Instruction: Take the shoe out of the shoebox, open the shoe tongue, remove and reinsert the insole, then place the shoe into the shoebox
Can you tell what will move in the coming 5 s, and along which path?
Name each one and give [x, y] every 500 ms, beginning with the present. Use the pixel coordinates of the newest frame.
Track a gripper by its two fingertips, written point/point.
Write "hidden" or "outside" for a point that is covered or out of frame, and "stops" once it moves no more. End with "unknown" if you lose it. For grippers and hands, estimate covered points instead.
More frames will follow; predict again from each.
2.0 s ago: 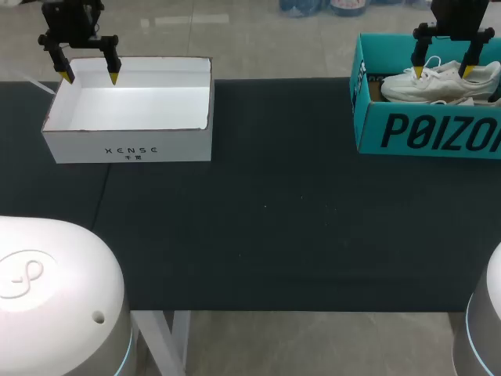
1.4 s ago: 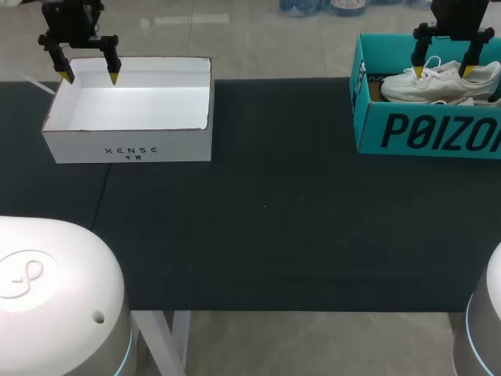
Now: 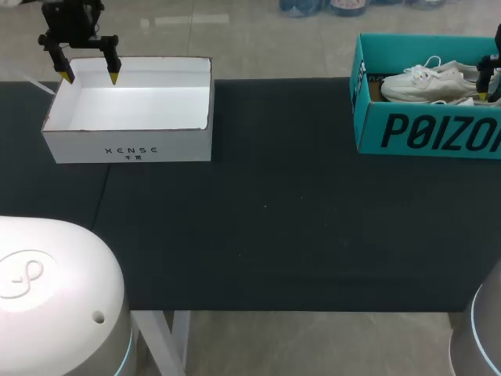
white sneaker: [454, 117] [454, 117] [454, 117] [453, 116] [454, 104] [454, 70] [434, 88] [373, 148] [331, 190] [310, 212] [290, 233]
robot's right gripper: [483, 100]/outside [487, 109]/outside [490, 110]/outside outside outside outside outside [438, 132]/[442, 132] [383, 185]/[387, 186] [357, 204]/[361, 205] [351, 218]/[355, 219]

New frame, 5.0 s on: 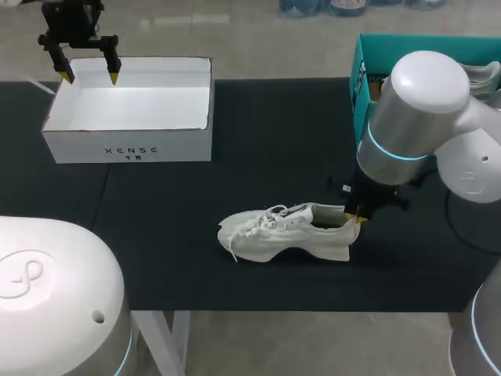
robot's right gripper: [351, 218]/[355, 219] [342, 209]/[365, 215] [341, 213]/[385, 207] [352, 226]/[384, 202] [376, 248]/[389, 210] [395, 256]/[387, 211] [399, 250]/[384, 207] [401, 248]/[392, 210] [390, 253]/[382, 215] [387, 263]/[382, 226] [372, 258]/[368, 222]

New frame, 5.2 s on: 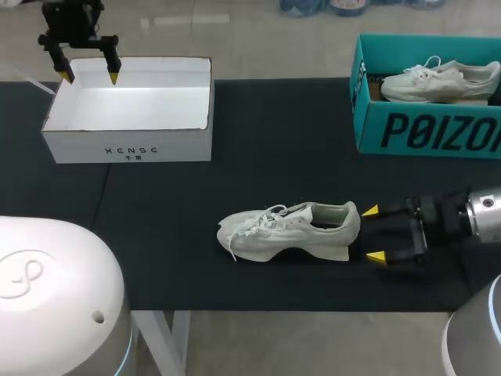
robot's left gripper: [76, 82]/[114, 82] [76, 82]/[114, 82] [76, 82]/[114, 82] [76, 82]/[114, 82] [76, 82]/[115, 82] [158, 128]/[198, 128] [178, 140]/[218, 139] [209, 162]/[250, 164] [260, 193]/[302, 197] [281, 208]/[321, 214] [280, 212]/[306, 214]
robot's right gripper: [367, 256]/[364, 221] [351, 256]/[347, 222] [341, 257]/[338, 224] [338, 254]/[335, 224] stops

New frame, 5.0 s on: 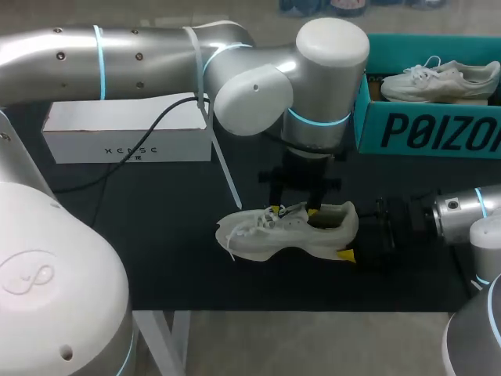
robot's left gripper: [279, 212]/[307, 214] [280, 211]/[281, 211] [246, 205]/[247, 205] [239, 197]/[267, 197] [252, 170]/[293, 186] [261, 165]/[291, 196] [279, 170]/[289, 210] [296, 201]/[292, 213] [297, 203]/[297, 203] [305, 221]/[305, 221] [308, 231]/[308, 231]

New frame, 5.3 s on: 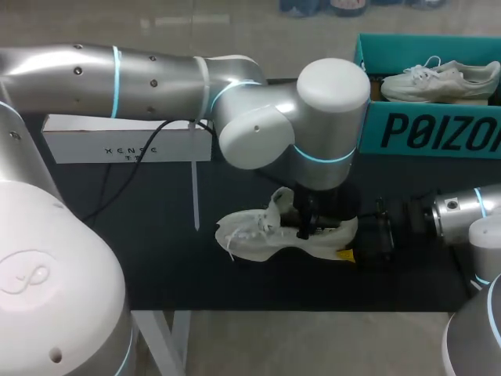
robot's left gripper: [307, 232]/[307, 235] [308, 227]/[305, 236] [309, 235]/[308, 238] [304, 237]/[304, 237] [306, 231]/[306, 231] [305, 216]/[305, 216] [304, 220]/[304, 220] [307, 227]/[307, 228] [312, 220]/[310, 235] [314, 228]/[311, 242] [312, 238]/[312, 238]

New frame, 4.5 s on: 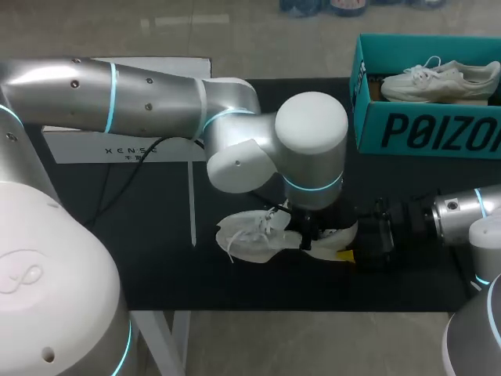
robot's left gripper: [314, 228]/[311, 242] [312, 238]/[312, 238] [311, 232]/[311, 232] [312, 219]/[312, 219] [308, 216]/[308, 216] [307, 221]/[307, 221] [312, 216]/[310, 230] [310, 228]/[308, 243] [311, 240]/[311, 240] [308, 238]/[308, 238] [306, 233]/[306, 233]

